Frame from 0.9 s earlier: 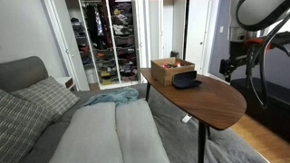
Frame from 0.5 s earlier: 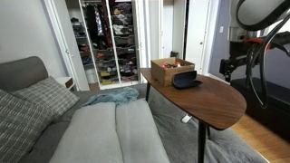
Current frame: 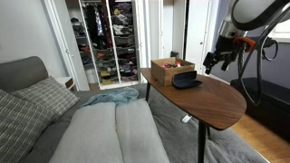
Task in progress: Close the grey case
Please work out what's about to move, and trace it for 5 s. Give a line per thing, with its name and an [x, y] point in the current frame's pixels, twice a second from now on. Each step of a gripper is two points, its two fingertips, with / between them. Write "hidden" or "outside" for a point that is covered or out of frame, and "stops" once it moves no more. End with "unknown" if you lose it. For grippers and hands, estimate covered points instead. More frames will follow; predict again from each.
gripper: [222, 70]/[207, 74] [203, 70]/[192, 73] [198, 70]/[188, 73] [193, 69]/[186, 71] [189, 71]/[187, 71] [187, 70]/[187, 70] [186, 71]/[186, 71] stops

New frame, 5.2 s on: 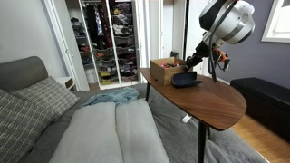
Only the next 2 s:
gripper: [185, 71]/[185, 71] [186, 72]/[186, 72] [190, 77]/[189, 77] [195, 85]/[193, 85] [199, 77]/[193, 78]

